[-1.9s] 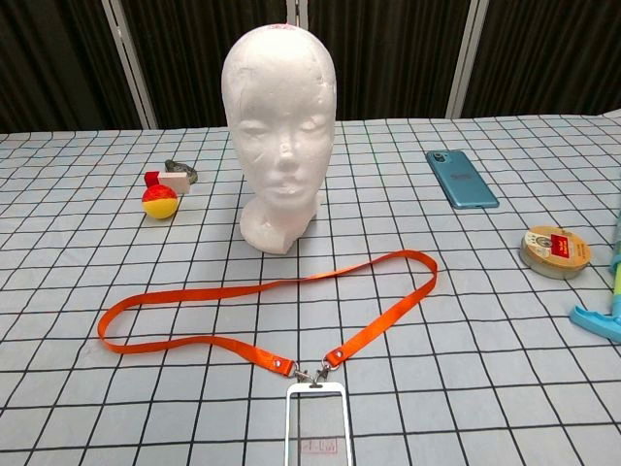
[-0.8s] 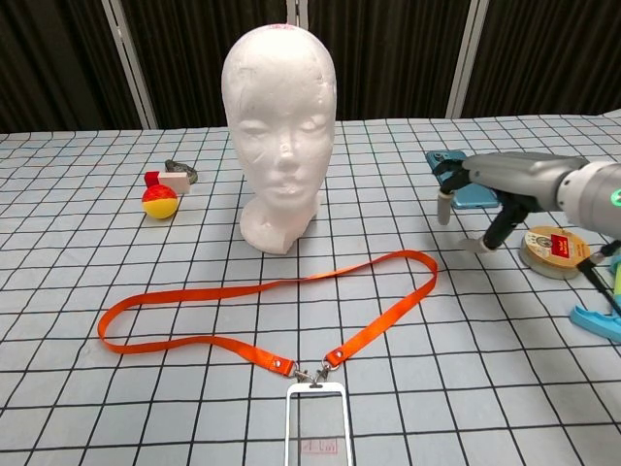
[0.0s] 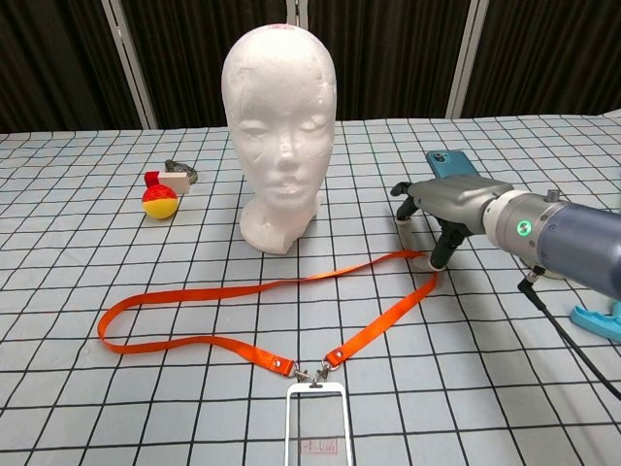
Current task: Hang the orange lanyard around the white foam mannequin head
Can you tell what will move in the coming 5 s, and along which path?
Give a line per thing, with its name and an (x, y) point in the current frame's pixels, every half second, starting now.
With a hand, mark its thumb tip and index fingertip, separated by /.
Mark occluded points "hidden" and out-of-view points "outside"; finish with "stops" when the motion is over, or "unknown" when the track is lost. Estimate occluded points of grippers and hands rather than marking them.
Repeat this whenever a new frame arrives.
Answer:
orange lanyard with clear badge holder: (281, 348) (280, 349) (283, 349) (290, 346) (291, 344) (292, 344) (294, 345) (295, 339) (291, 312) (291, 255) (296, 181)
left robot hand: outside outside outside (42, 245)/(80, 175) (142, 264)/(166, 229) (173, 291)/(190, 274) (177, 300)/(186, 289) (172, 277)/(180, 270) (133, 199)/(140, 192) (117, 124)/(123, 116) (132, 65)/(137, 56)
right robot hand: (412, 260)/(408, 249) (404, 264)/(400, 256) (410, 262)/(409, 255) (427, 249)/(427, 243) (430, 243)/(431, 236) (435, 243)/(436, 236) (439, 244)/(439, 238) (439, 231)/(439, 225) (429, 161)/(430, 153) (414, 88)/(416, 80) (401, 42)/(404, 33)

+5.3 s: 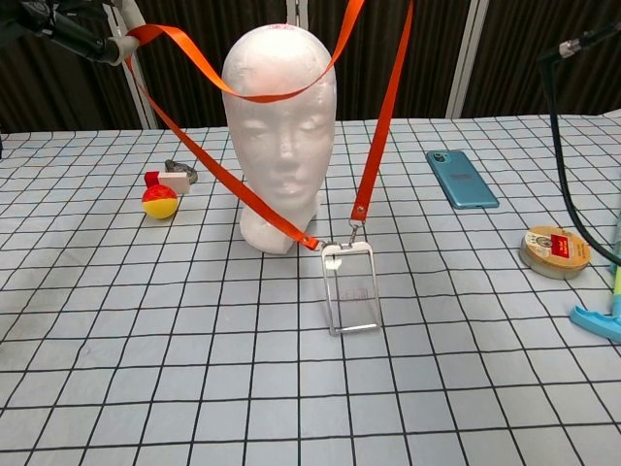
orange lanyard with clear badge holder: (298, 162) (296, 117) (299, 119) (303, 197) (304, 217) (304, 217) (304, 217) (304, 217) (304, 217) (316, 229) (341, 263)
left robot hand: (136, 41)/(140, 31) (145, 35)/(146, 24) (153, 65)/(161, 42) (154, 95)/(148, 40) (101, 99)/(96, 21) outside outside outside outside outside outside
right robot hand: outside outside outside (418, 44)/(417, 0) (479, 21)/(475, 0) (533, 75)/(489, 65) (509, 156)/(443, 150) (422, 219)/(369, 215) (413, 238)/(367, 243) (429, 265)/(386, 289) (456, 312)/(411, 353)

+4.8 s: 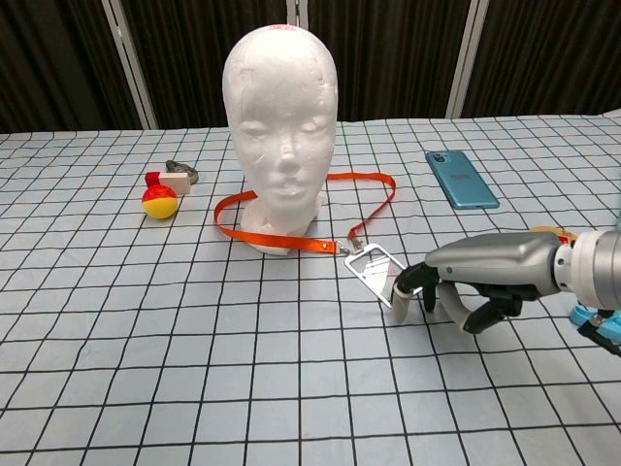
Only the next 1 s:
orange lanyard with clear badge holder: (327, 241) (361, 297) (361, 297)
right robot hand: (442, 285)/(399, 320) (476, 352)/(429, 403) (519, 250)/(446, 290)

